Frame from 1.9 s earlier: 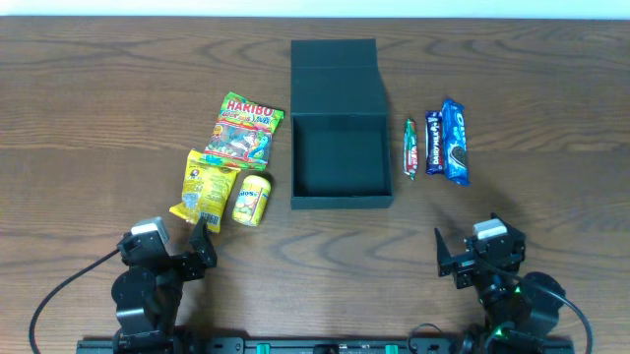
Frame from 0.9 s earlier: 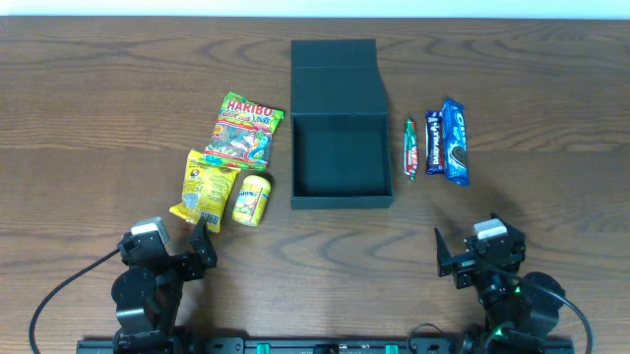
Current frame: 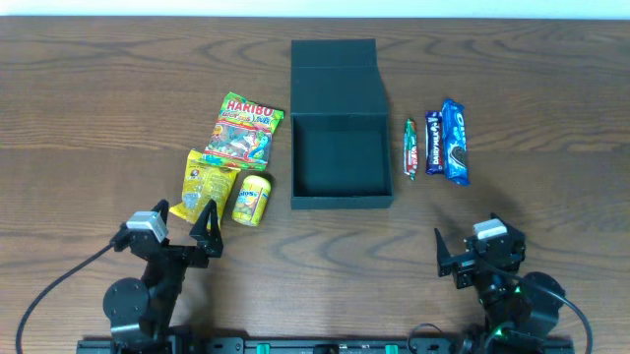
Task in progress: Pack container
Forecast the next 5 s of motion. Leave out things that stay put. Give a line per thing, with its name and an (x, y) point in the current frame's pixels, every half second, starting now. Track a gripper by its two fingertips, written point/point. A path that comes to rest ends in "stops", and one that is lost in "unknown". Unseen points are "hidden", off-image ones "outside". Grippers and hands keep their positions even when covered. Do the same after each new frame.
robot's left gripper: (164, 201)/(210, 204) (159, 110)/(207, 108) (221, 116)/(262, 124) (229, 130)/(258, 136) (230, 129)/(246, 132) (223, 128)/(249, 133) (209, 114)/(250, 126) (219, 124)/(246, 134) (227, 123)/(238, 127) (233, 86)/(239, 87) (208, 112)/(250, 116)

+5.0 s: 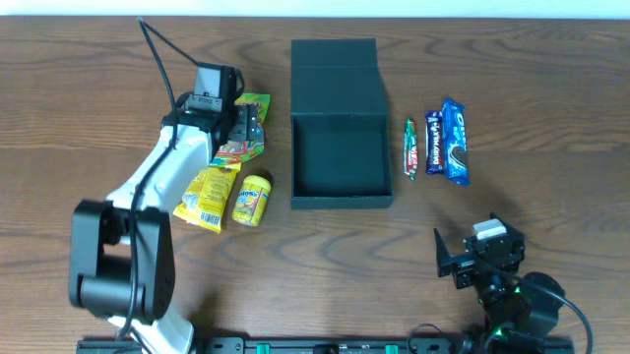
green Haribo candy bag: (239, 128) (241, 125) (244, 119) (274, 94) (318, 104) (320, 147) (322, 152) (325, 157) stops
robot's left gripper: (208, 112)/(250, 116) (221, 131)/(245, 133) (229, 128)/(238, 128) (252, 97)/(258, 97) (328, 129)/(332, 130) (325, 156)/(327, 156) (305, 163)/(350, 161) (310, 161)/(355, 162) (317, 164)/(362, 169) (319, 164)/(364, 171) (324, 164)/(368, 171)
robot's right gripper: (437, 231)/(489, 216) (437, 231)/(489, 216) (437, 231)/(489, 216) (437, 231)/(489, 216) (437, 231)/(489, 216) (437, 231)/(489, 216) (437, 231)/(489, 216) (429, 233)/(479, 216) (436, 209)/(479, 195) (456, 145)/(497, 149) (454, 130)/(494, 139)

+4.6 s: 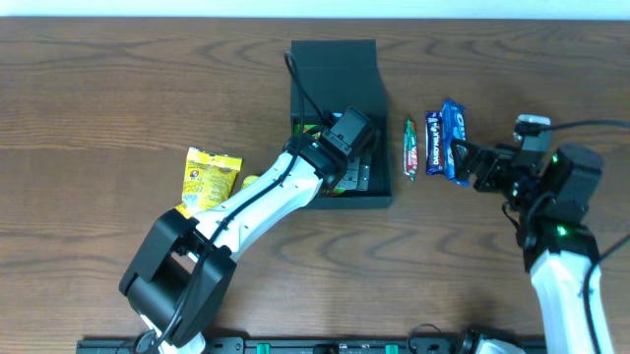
blue Oreo pack: (455, 142) (455, 142) (455, 142) (458, 145) (464, 148) (434, 112) (383, 142) (373, 155) stops
robot's left gripper: (320, 164)/(364, 170) (324, 163)/(368, 170) (314, 157)/(358, 162) (315, 158)/(359, 163) (313, 141)/(359, 149) (250, 119)/(304, 120) (246, 127)/(300, 127) (246, 127)/(300, 127) (243, 127)/(297, 127) (217, 153)/(268, 151) (185, 175)/(234, 168)
robot's right gripper: (454, 140)/(494, 145) (453, 124)/(493, 132) (440, 134)/(473, 138) (447, 143)/(471, 144) (452, 147)/(469, 148) (419, 112)/(437, 113) (355, 145)/(373, 145) (354, 144)/(395, 146) (363, 146)/(395, 147) (391, 121)/(433, 122) (394, 126)/(436, 127)

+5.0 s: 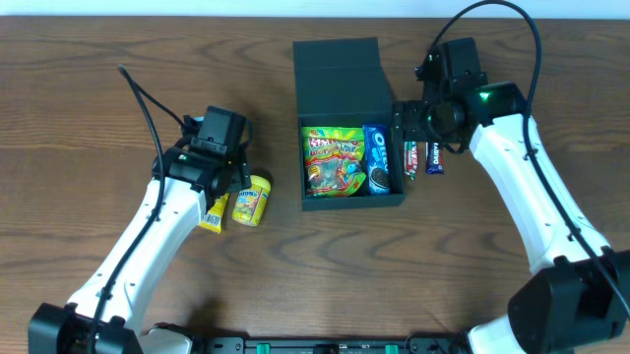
yellow snack bag: (207, 190) (207, 190) (207, 190) (207, 188) (210, 159) (298, 133) (326, 145) (324, 150) (322, 155) stops
robot's left gripper: (185, 175)/(234, 168) (184, 185)/(230, 181) (181, 191)/(226, 189) (197, 197)/(217, 196) (200, 168)/(210, 168) (294, 146)/(301, 145) (326, 159)/(340, 155) (280, 144)/(319, 135) (194, 147)/(233, 125) (194, 148)/(237, 125) (214, 167)/(255, 158)
robot's right gripper: (394, 126)/(436, 127) (394, 125)/(436, 125) (393, 125)/(437, 125) (392, 125)/(438, 125) (426, 124)/(472, 130) (452, 128)/(499, 140) (452, 130)/(499, 142) (441, 128)/(445, 129) (333, 145)/(333, 145) (322, 155)/(322, 155) (327, 127)/(353, 113)

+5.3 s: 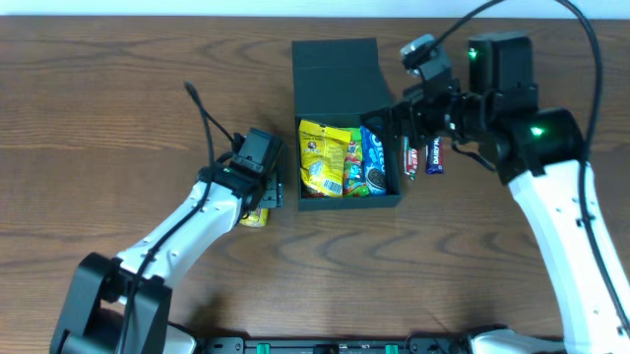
yellow Mentos bottle: (255, 201) (255, 193) (261, 177) hidden (357, 166) stops
green and red KitKat bar: (411, 148) (411, 148) (411, 148) (411, 148) (411, 148) (411, 148) (411, 148) (412, 145) (419, 126) (394, 137) (385, 160)
robot's left gripper: (238, 187)/(275, 188) (243, 202)/(265, 204) (266, 141)/(290, 140) (347, 149)/(369, 146) (338, 152)/(376, 151) (248, 121)/(289, 109) (238, 126)/(280, 116) stops
robot's right gripper: (363, 118)/(404, 95) (373, 124)/(413, 103) (446, 118)/(491, 113) (486, 117)/(533, 127) (484, 118)/(534, 129) (440, 122)/(477, 125) (408, 139)/(432, 139) (401, 147)/(416, 146) (413, 127)/(418, 127) (375, 139)/(381, 139) (377, 132)/(421, 131)

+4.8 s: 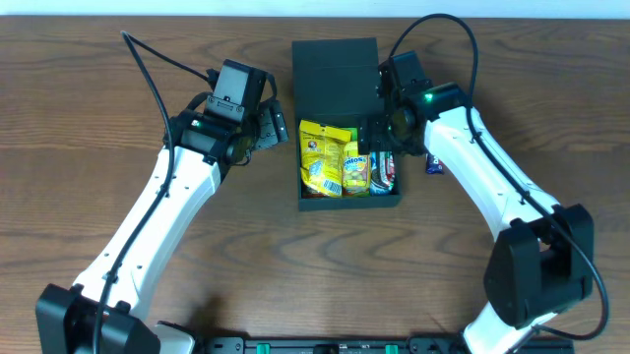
purple Dairy Milk bar: (434, 143) (434, 143) (431, 140) (429, 138) (398, 130) (379, 144) (376, 148) (370, 149) (366, 150) (366, 149) (368, 144)
dark green box with hinged lid: (345, 125) (345, 125) (345, 125) (345, 125) (345, 125) (345, 125) (345, 125) (341, 124) (337, 125) (337, 123) (339, 112)
robot's left gripper: (237, 129)/(279, 118) (236, 129)/(279, 119) (236, 130)/(279, 119) (236, 130)/(279, 119) (236, 131)/(279, 121) (235, 134)/(278, 124) (266, 145)/(267, 145) (282, 155)/(283, 155) (270, 119)/(271, 119) (289, 115)/(290, 115) (299, 85)/(300, 85)
robot's right gripper: (362, 143)/(404, 142) (425, 116)/(462, 120) (420, 143)/(443, 145) (424, 145)/(430, 146) (394, 118)/(400, 119) (363, 139)/(392, 140) (417, 136)/(417, 136) (391, 181)/(391, 181) (396, 140)/(396, 140) (386, 124)/(386, 124) (381, 87)/(381, 87)

